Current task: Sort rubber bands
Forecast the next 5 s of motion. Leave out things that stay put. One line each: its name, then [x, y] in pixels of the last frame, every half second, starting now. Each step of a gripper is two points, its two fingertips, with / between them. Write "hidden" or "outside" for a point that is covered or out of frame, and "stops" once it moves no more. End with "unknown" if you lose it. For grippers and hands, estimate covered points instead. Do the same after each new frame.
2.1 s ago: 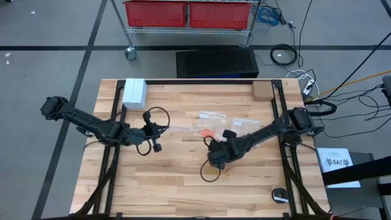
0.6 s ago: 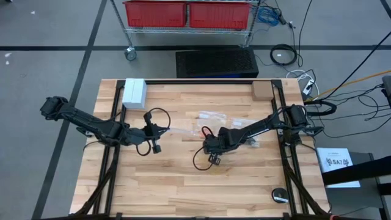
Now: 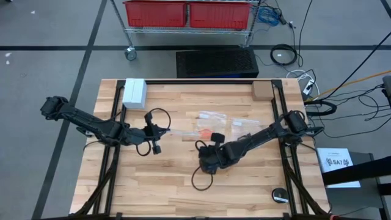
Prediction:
robot's left gripper: [170, 129]/[170, 129] [170, 131]/[170, 131] [171, 132]/[171, 132] [171, 130]/[171, 130] [172, 131]/[172, 131] [172, 133]/[172, 133] [171, 132]/[171, 132] [171, 131]/[171, 131] [172, 131]/[172, 131] [172, 131]/[172, 131] [173, 136]/[173, 138]
robot's right gripper: [208, 150]/[208, 150] [186, 143]/[186, 143] [182, 134]/[182, 134] [181, 138]/[181, 138] [179, 134]/[179, 134] [179, 132]/[179, 132] [189, 145]/[189, 145] [184, 155]/[184, 153] [180, 143]/[181, 137] [180, 132]/[181, 128] [182, 136]/[182, 136]

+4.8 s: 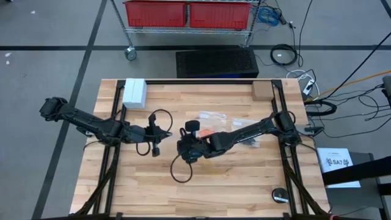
robot's left gripper: [172, 133]/[172, 133] [176, 136]/[176, 140] [176, 138]/[176, 138] stops

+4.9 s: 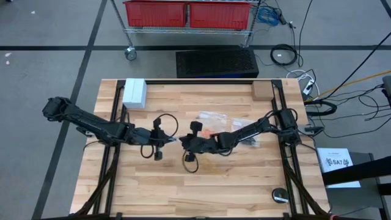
robot's right gripper: [179, 137]/[179, 137] [180, 139]/[180, 138] [178, 143]/[180, 137] [185, 140]/[187, 131] [198, 165]/[200, 156] [202, 158]/[205, 150] [203, 159]/[204, 153] [203, 162]/[205, 154] [203, 161]/[204, 157] [199, 161]/[199, 161] [184, 158]/[184, 158]

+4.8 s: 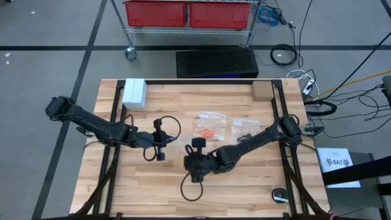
robot's right gripper: [188, 159]/[188, 159] [182, 150]/[182, 150] [182, 136]/[182, 136] [181, 131]/[181, 131] [183, 132]/[183, 132] [184, 139]/[184, 139] [183, 144]/[183, 143] [184, 145]/[185, 137] [192, 141]/[193, 134] [195, 168]/[196, 161] [191, 160]/[193, 153]

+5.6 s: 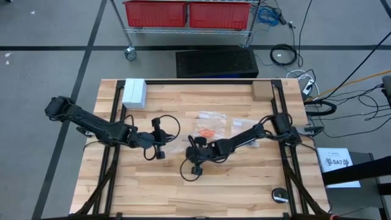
robot's right gripper: [191, 159]/[191, 159] [191, 157]/[191, 157] [195, 143]/[195, 143] [193, 133]/[193, 133] [191, 136]/[191, 136] [185, 136]/[185, 136] [185, 139]/[185, 139] [185, 136]/[185, 136] [185, 136]/[185, 136] [182, 136]/[182, 136] [182, 140]/[182, 135]

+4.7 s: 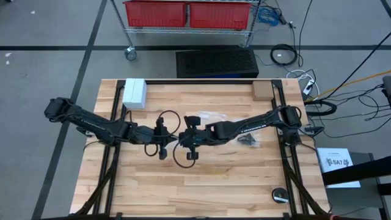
clear zip bag: [184, 142] [186, 141] [188, 141] [189, 141] [189, 142] [190, 145] [191, 147] [192, 147] stops
yellow rubber bands: hidden hidden [189, 139] [190, 139] [190, 139] [190, 142] [190, 144] [191, 145] [192, 147] stops
robot's left gripper: [179, 137]/[179, 137] [180, 138]/[180, 138] [181, 138]/[181, 138] [181, 138]/[181, 138] [181, 138]/[181, 138] [182, 141]/[182, 141] [181, 144]/[181, 144] [182, 146]/[182, 146] [182, 147]/[182, 147] [186, 149]/[186, 149] [184, 146]/[184, 146]
robot's right gripper: [181, 138]/[181, 136] [183, 139]/[183, 133] [199, 140]/[199, 134] [211, 144]/[212, 139] [204, 142]/[205, 139] [199, 141]/[199, 141] [205, 140]/[205, 140] [205, 141]/[205, 141] [205, 143]/[205, 143] [202, 143]/[202, 143] [210, 146]/[210, 146]

